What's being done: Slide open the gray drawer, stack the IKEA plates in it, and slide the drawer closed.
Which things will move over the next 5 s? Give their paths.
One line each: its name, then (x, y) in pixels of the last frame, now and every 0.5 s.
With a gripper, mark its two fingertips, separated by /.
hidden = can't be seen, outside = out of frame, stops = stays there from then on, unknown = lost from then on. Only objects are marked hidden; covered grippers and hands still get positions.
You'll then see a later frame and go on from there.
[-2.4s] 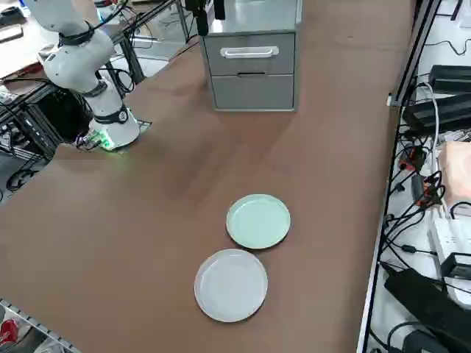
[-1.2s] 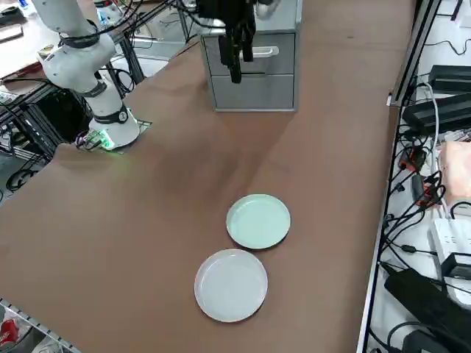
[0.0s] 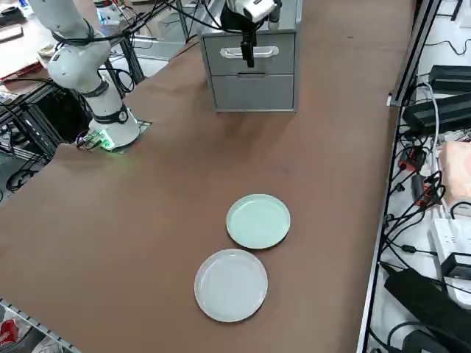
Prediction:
gripper: (251, 66)/(254, 44) (248, 68)/(250, 47) (250, 73)/(251, 52) (250, 70)/(251, 50) (251, 70)/(251, 50) (251, 74)/(251, 53) (251, 75)/(251, 54) (252, 76)/(251, 56) (251, 77)/(251, 57) (251, 82)/(251, 62) (249, 87)/(249, 67)

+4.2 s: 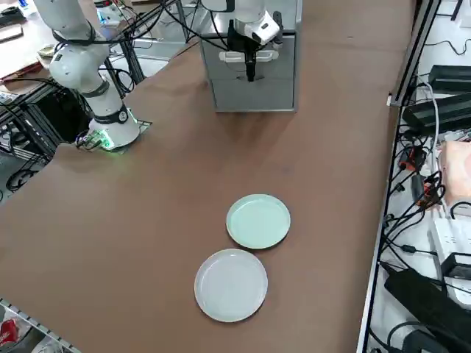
gray drawer with white handle: (249, 56) (248, 59) (247, 62) (246, 65) (244, 70) (242, 74) stops
gripper: (251, 80)/(251, 60) (250, 84)/(250, 64) (247, 90)/(249, 70) (245, 97)/(248, 76) (241, 106)/(245, 84) (237, 116)/(242, 93) (237, 114)/(242, 91) (238, 110)/(244, 85) (223, 149)/(235, 121) (215, 198)/(235, 175) (216, 227)/(238, 208)

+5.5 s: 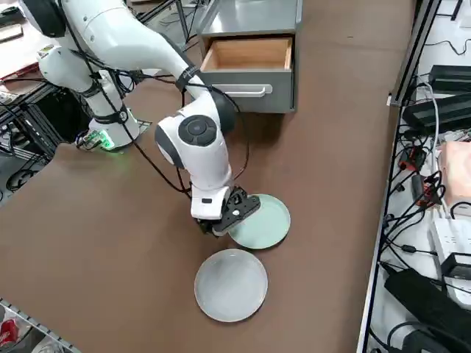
mint green plate: (258, 221) (258, 222) (257, 222) (257, 222) (256, 223) (261, 202) (262, 166) (258, 114) (254, 63) (249, 43) (243, 54)
gripper: (217, 235)/(237, 221) (214, 245)/(232, 233) (219, 243)/(233, 234) (224, 241)/(232, 236) (230, 238)/(230, 238) (236, 223)/(236, 223) (237, 177)/(237, 177) (228, 118)/(228, 118) (237, 64)/(237, 64) (234, 57)/(234, 57) (237, 65)/(237, 65)

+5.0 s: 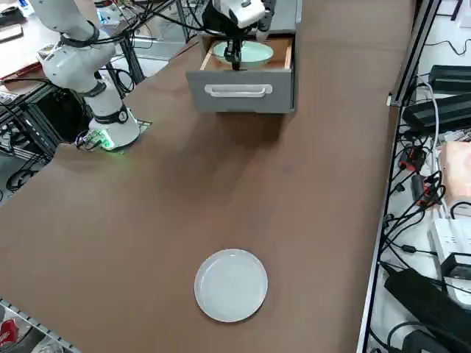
mint green plate: (243, 54) (247, 61) (250, 68) (252, 71) hidden hidden hidden (252, 71) stops
gripper: (237, 65)/(237, 65) (240, 61)/(240, 61) (244, 62)/(245, 58) (246, 62)/(251, 43) (234, 78)/(244, 61) (226, 129)/(243, 110) (220, 191)/(245, 172) (215, 238)/(242, 222) (201, 263)/(230, 252) (184, 280)/(211, 274) (190, 284)/(210, 280)

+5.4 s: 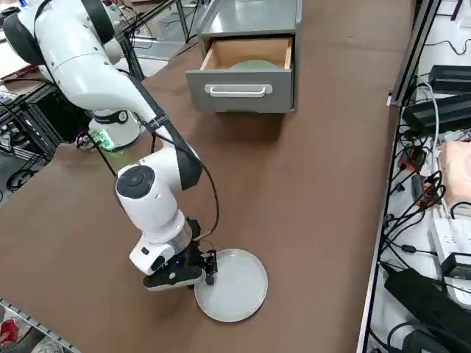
white plate: (231, 285) (237, 281) (244, 277) (246, 228) (248, 178) (251, 117) (256, 53) (252, 52) (251, 54) (254, 59) (258, 64)
gripper: (193, 286)/(210, 283) (203, 286)/(203, 286) (209, 282)/(209, 282) (213, 253)/(213, 253) (216, 201)/(216, 201) (224, 133)/(224, 133) (241, 75)/(241, 75) (245, 63)/(245, 63) (248, 59)/(248, 59) (255, 61)/(255, 61) (254, 63)/(255, 59)

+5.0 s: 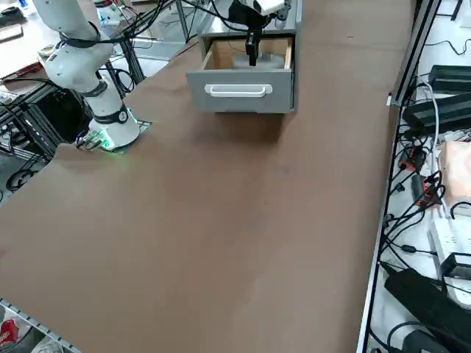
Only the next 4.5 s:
gray drawer with white handle: (241, 76) (241, 76) (241, 76) (241, 76) (241, 76) (241, 76) (244, 69) (247, 62) (249, 56) (250, 53)
gripper: (254, 63)/(255, 59) (250, 64)/(256, 48) (242, 70)/(247, 54) (237, 96)/(239, 83) (239, 110)/(240, 100) (241, 109)/(241, 108) (251, 92)/(251, 92) (254, 79)/(254, 79) (254, 70)/(254, 70) (254, 65)/(254, 65)

